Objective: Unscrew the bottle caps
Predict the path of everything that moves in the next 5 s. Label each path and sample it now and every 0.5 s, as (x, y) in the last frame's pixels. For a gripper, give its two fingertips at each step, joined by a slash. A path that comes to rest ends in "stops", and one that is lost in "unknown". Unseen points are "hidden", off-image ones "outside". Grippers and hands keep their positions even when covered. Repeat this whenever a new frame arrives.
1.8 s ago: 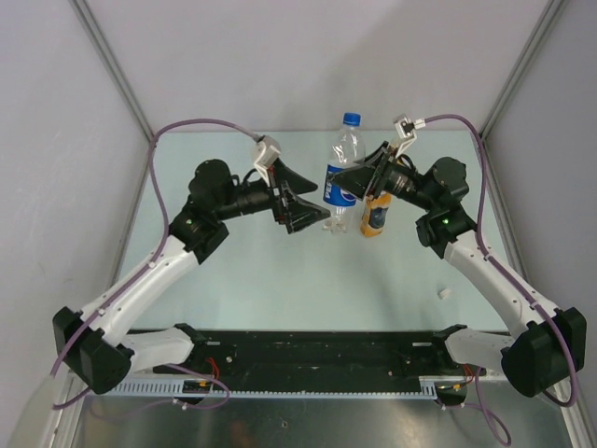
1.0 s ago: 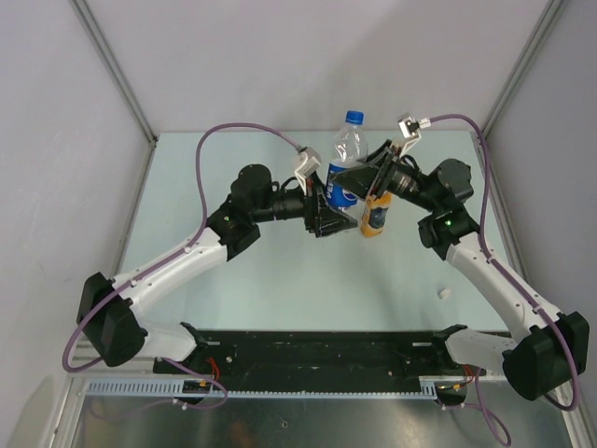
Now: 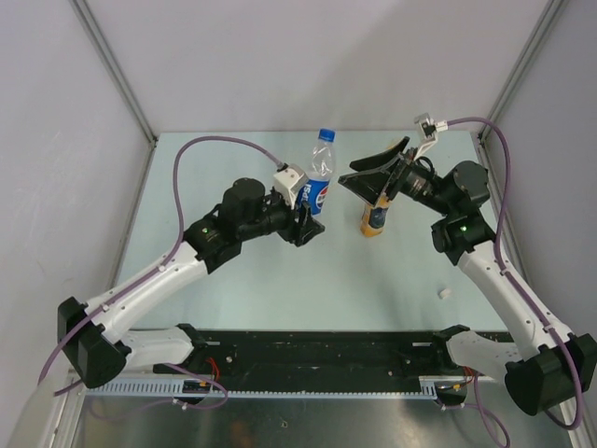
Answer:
clear Pepsi bottle: (317, 184) (311, 201) (303, 210) (298, 214) (299, 213) (299, 214) (299, 214) (302, 214) stops
blue bottle cap: (326, 134) (323, 163) (319, 177) (318, 185) (320, 184) (321, 186) (320, 185) (324, 186) stops
robot's left gripper: (309, 214)/(324, 227) (291, 238)/(309, 251) (271, 245)/(290, 258) (267, 244)/(286, 257) (269, 243)/(288, 256) stops
robot's right gripper: (340, 177)/(351, 163) (328, 168)/(345, 163) (327, 173)/(346, 174) (317, 185)/(332, 186) (314, 182)/(326, 184) (316, 181)/(323, 183) (317, 180)/(323, 181) (313, 173)/(321, 175) (313, 175)/(325, 179) (317, 180)/(323, 182) (320, 181)/(324, 182)

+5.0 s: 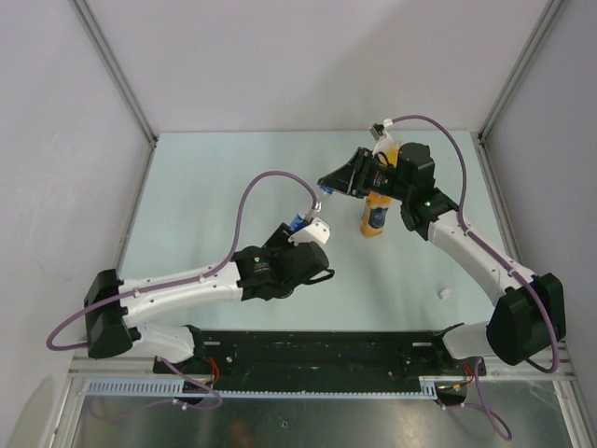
clear Pepsi bottle: (304, 216) (316, 219) (322, 239) (326, 255) (327, 258) (322, 242) (315, 216) (313, 204) (310, 201) stops
blue bottle cap: (326, 189) (338, 184) (343, 194) (347, 203) (348, 205) (339, 192) (328, 170) stops
robot's left gripper: (273, 245)/(292, 258) (292, 244)/(311, 260) (307, 262)/(319, 281) (330, 283)/(330, 304) (329, 287)/(326, 308) (328, 262)/(330, 285) (306, 240)/(319, 257) (295, 232)/(314, 245) (284, 227)/(304, 239) (279, 227)/(299, 239) (279, 227)/(299, 239)
robot's right gripper: (320, 181)/(325, 182) (333, 176)/(335, 174) (336, 192)/(335, 185) (341, 204)/(338, 193) (345, 207)/(340, 195) (354, 203)/(346, 171) (357, 185)/(358, 156) (335, 164)/(349, 152) (329, 157)/(345, 155) (326, 159)/(334, 159) (326, 162)/(330, 162)

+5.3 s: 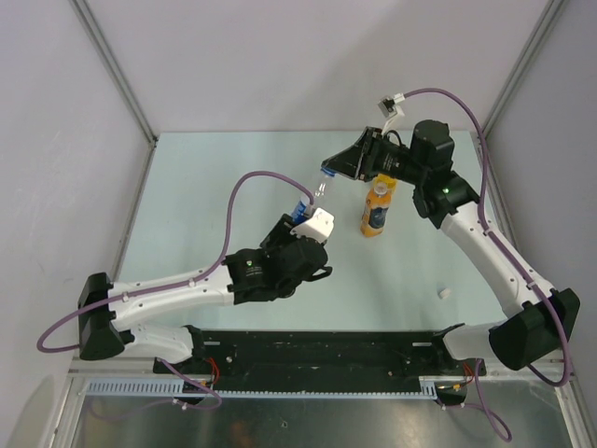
clear Pepsi bottle: (307, 203) (312, 221) (316, 238) (319, 258) (315, 252) (306, 230) (308, 213) (317, 213) stops
blue bottle cap: (328, 170) (332, 181) (335, 191) (338, 211) (330, 203) (317, 181) (319, 166) (334, 175) (334, 179) stops
robot's left gripper: (280, 230)/(300, 242) (290, 236)/(310, 250) (310, 259)/(320, 278) (322, 283)/(322, 305) (321, 271)/(322, 295) (309, 247)/(319, 266) (299, 235)/(315, 250) (298, 239)/(315, 254) (289, 238)/(307, 251) stops
robot's right gripper: (323, 164)/(328, 163) (324, 168)/(327, 165) (330, 190)/(329, 183) (337, 212)/(333, 201) (343, 214)/(334, 185) (345, 203)/(340, 171) (342, 163)/(351, 151) (330, 161)/(347, 160) (325, 166)/(345, 167) (327, 175)/(335, 175) (327, 175)/(334, 175)

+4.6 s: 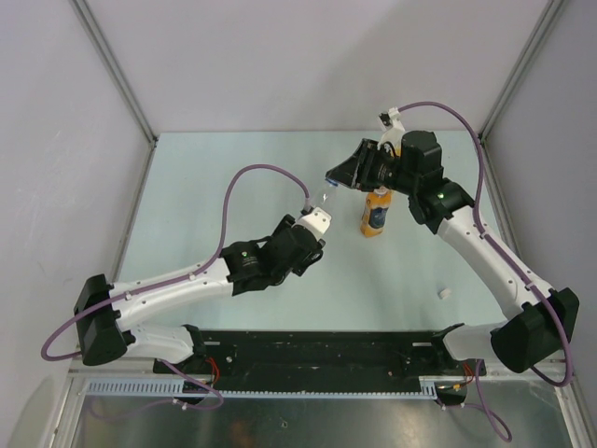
clear Pepsi bottle: (314, 213) (314, 213) (316, 220) (320, 239) (323, 254) (321, 255) (317, 249) (313, 235) (308, 221) (301, 212) (293, 206)
blue bottle cap: (332, 180) (331, 180) (333, 179) (338, 192) (342, 204) (340, 207) (334, 202) (327, 189) (321, 175) (312, 169) (304, 165)
robot's left gripper: (287, 239)/(305, 252) (287, 240)/(305, 253) (299, 241)/(316, 255) (316, 263)/(325, 282) (325, 279)/(326, 300) (326, 278)/(327, 300) (320, 267)/(323, 289) (309, 251)/(319, 271) (300, 240)/(316, 255) (284, 230)/(303, 242) (275, 231)/(294, 241)
robot's right gripper: (328, 174)/(334, 175) (327, 175)/(334, 175) (330, 172)/(335, 170) (334, 191)/(334, 183) (340, 206)/(337, 196) (341, 212)/(335, 180) (346, 211)/(341, 176) (349, 200)/(348, 165) (341, 164)/(351, 148) (315, 160)/(337, 153) (299, 169)/(322, 163)

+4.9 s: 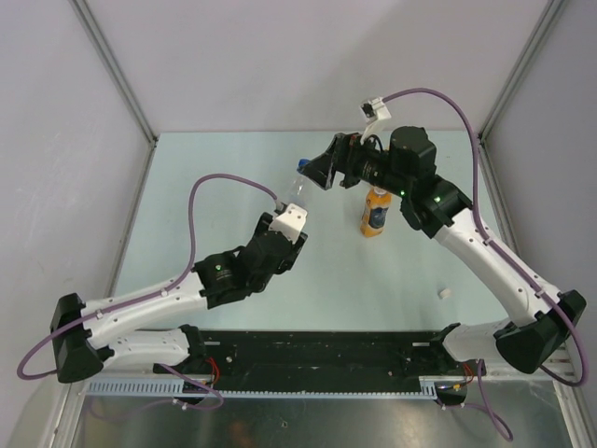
clear Pepsi bottle: (293, 206) (292, 208) (293, 209) (294, 209) (294, 210) (296, 211) (298, 212) (297, 210) (292, 206) (272, 204) (275, 206)
blue bottle cap: (304, 165) hidden hidden hidden (312, 175) (315, 175) hidden hidden hidden hidden hidden
robot's left gripper: (274, 230)/(294, 241) (276, 232)/(296, 243) (276, 232)/(295, 243) (276, 234)/(296, 245) (276, 234)/(296, 245) (277, 235)/(296, 247) (278, 236)/(297, 248) (284, 239)/(302, 252) (280, 234)/(298, 245) (276, 231)/(291, 242) (288, 233)/(297, 247)
robot's right gripper: (300, 168)/(323, 161) (296, 171)/(315, 165) (299, 172)/(314, 168) (306, 171)/(314, 169) (307, 170)/(315, 169) (313, 166)/(321, 164) (338, 153)/(346, 151) (353, 157)/(361, 156) (346, 178)/(354, 177) (325, 209)/(333, 206) (315, 238)/(322, 235)

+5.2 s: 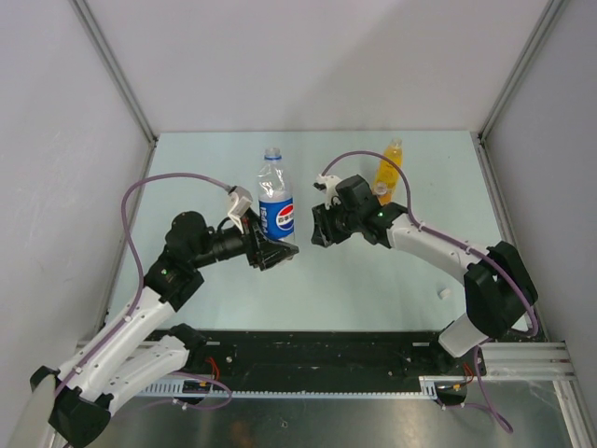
clear Pepsi bottle: (276, 207) (276, 207) (278, 210) (280, 214) (283, 218) (287, 220) (296, 225) (306, 230) stops
robot's left gripper: (289, 233)/(298, 247) (290, 233)/(298, 247) (291, 235)/(299, 250) (294, 241)/(299, 257) (296, 244)/(300, 261) (299, 246)/(302, 262) (308, 255)/(311, 269) (311, 259)/(314, 272) stops
robot's right gripper: (313, 241)/(323, 236) (309, 245)/(328, 233) (309, 231)/(333, 215) (322, 216)/(344, 198) (341, 201)/(357, 182) (349, 179)/(359, 164) (341, 175)/(347, 166) (316, 181)/(319, 176) (313, 183)/(314, 181) (314, 183)/(315, 181) (318, 187)/(321, 183)

